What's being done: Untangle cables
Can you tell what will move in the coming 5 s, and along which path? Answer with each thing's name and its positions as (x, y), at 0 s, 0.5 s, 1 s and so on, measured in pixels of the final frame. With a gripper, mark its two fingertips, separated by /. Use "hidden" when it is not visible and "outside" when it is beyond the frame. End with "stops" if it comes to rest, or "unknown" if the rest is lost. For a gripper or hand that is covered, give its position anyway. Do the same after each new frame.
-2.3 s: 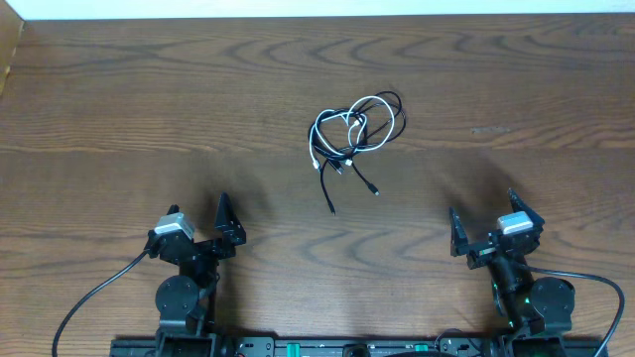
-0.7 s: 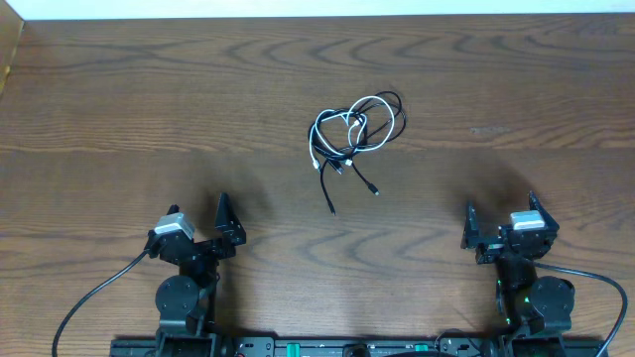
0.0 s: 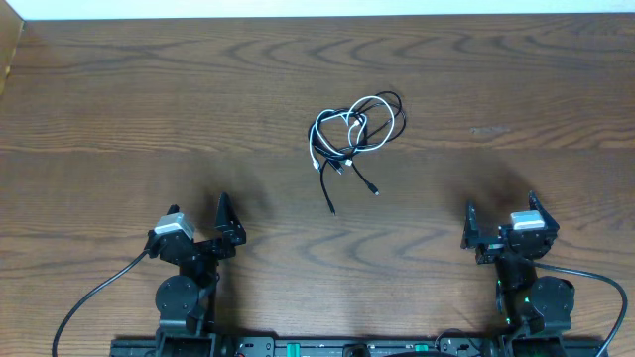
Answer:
robot's right gripper: (470, 202)/(527, 196) (469, 202)/(527, 196) (470, 202)/(527, 196) (470, 202)/(527, 196) (470, 202)/(527, 196) (462, 204)/(519, 194) (456, 206)/(510, 194) (459, 204)/(513, 195) (452, 207)/(501, 196) (470, 185)/(527, 168) (452, 159)/(504, 155)

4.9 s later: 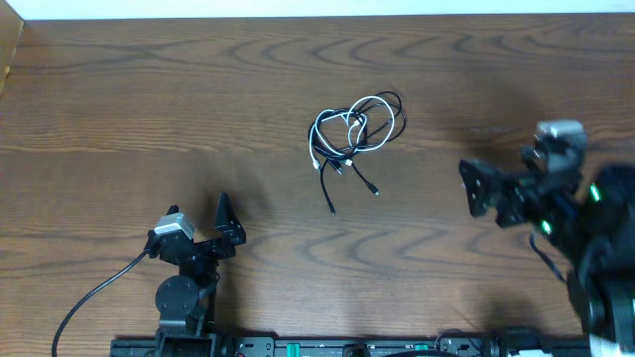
robot's left gripper: (178, 207)/(225, 196) (178, 207)/(225, 196) (178, 207)/(225, 196) (178, 207)/(225, 196) (178, 207)/(225, 196) (178, 207)/(225, 196) (178, 207)/(225, 196) (178, 207)/(225, 196) (178, 207)/(225, 196) (175, 206)/(223, 196) (143, 191)/(202, 187)
robot's right gripper: (460, 161)/(515, 152) (430, 166)/(451, 168) (421, 175)/(424, 175) (394, 188)/(407, 189) (377, 180)/(412, 180) (380, 178)/(416, 178) stops

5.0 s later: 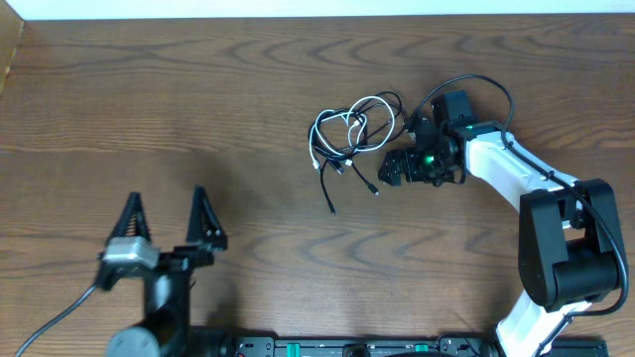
robot's left gripper: (143, 191)/(202, 187) (136, 158)/(210, 173) (193, 158)/(250, 153) (222, 155)/(270, 142) (236, 159)/(280, 145) (222, 164)/(265, 147) (225, 163)/(266, 146) (231, 157)/(261, 144) (244, 157)/(246, 156) stops
robot's right gripper: (381, 176)/(417, 175) (382, 168)/(419, 166) (384, 172)/(421, 170) (384, 173)/(421, 171) (384, 173)/(421, 171) (384, 173)/(421, 171) (384, 172)/(421, 171) (384, 172)/(421, 171) (384, 172)/(421, 171) (384, 172)/(421, 171) (380, 161)/(417, 160)

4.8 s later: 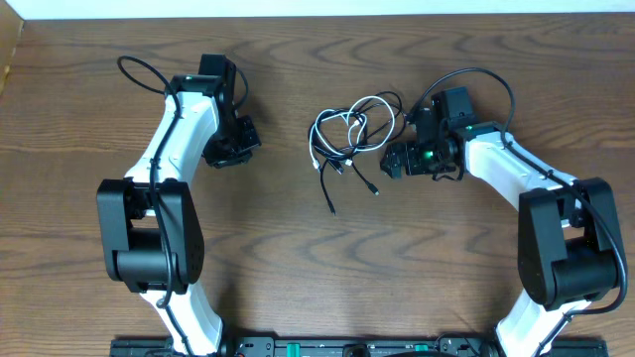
white cable: (351, 129) (351, 129) (351, 129) (351, 129) (338, 142) (323, 159) (307, 176) (322, 205) (324, 201) stops
black cable bundle: (354, 143) (354, 143) (354, 143) (354, 143) (345, 154) (333, 168) (320, 182) (335, 210) stops
robot's left gripper: (244, 159)/(246, 159) (244, 157)/(246, 157) (245, 154)/(247, 152) (262, 151)/(271, 148) (266, 149)/(276, 146) (259, 147)/(272, 144) (245, 154)/(273, 147) (243, 150)/(250, 148) (269, 159)/(275, 158) (270, 199)/(284, 197) (281, 218)/(295, 214)
robot's right gripper: (382, 165)/(420, 162) (377, 160)/(397, 166) (366, 171)/(383, 175) (350, 154)/(368, 157) (349, 146)/(368, 151) (352, 167)/(352, 167) (329, 187)/(330, 187) (323, 185)/(353, 177) (340, 177)/(371, 165) (344, 173)/(366, 164) (345, 174)/(366, 165)

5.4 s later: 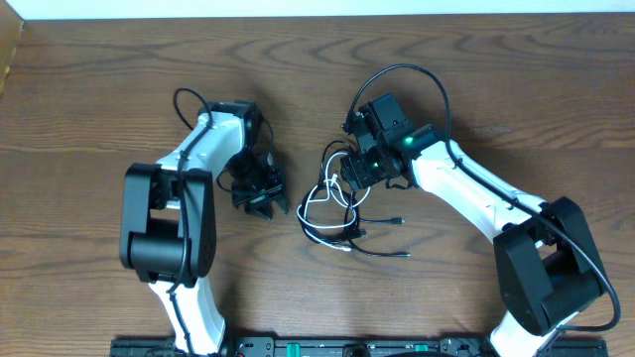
white cable: (332, 201) (332, 202) (326, 184) (328, 161) (336, 163) (341, 165) (340, 163) (337, 161) (336, 161) (336, 161) (340, 165)
black cable bundle: (343, 208) (344, 208) (338, 191) (338, 175) (344, 178) stops
robot's left gripper: (274, 218)/(288, 212) (289, 219)/(305, 212) (296, 193)/(298, 193) (296, 159)/(298, 158) (305, 154)/(307, 154) (316, 153)/(317, 153) (311, 151)/(313, 151) (306, 149)/(308, 149) (306, 149)/(308, 149) (306, 149)/(308, 149) (311, 151)/(313, 151)
robot's right gripper: (343, 174)/(368, 164) (341, 175)/(369, 163) (350, 171)/(372, 162) (362, 160)/(388, 151) (366, 159)/(393, 153) (374, 158)/(392, 154) (378, 157)/(394, 154) (374, 159)/(395, 154) (367, 158)/(388, 154) (371, 160)/(393, 156) (374, 160)/(396, 155)

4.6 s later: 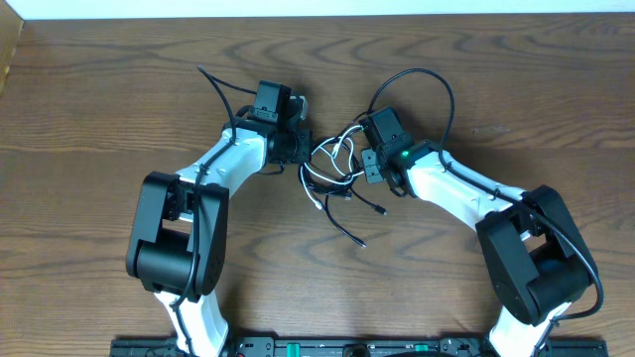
white cable: (336, 161) (341, 167) (342, 169) (345, 164) (349, 159) (347, 159) (346, 159) stops
robot's right gripper: (371, 160)/(393, 156) (378, 158)/(399, 154) (402, 157)/(402, 157) (426, 142)/(426, 142) (435, 137)/(438, 136) (394, 150)/(412, 146) (375, 160)/(393, 155) (373, 164)/(391, 159) (372, 164)/(392, 159) (369, 166)/(388, 161) (371, 177)/(390, 172)

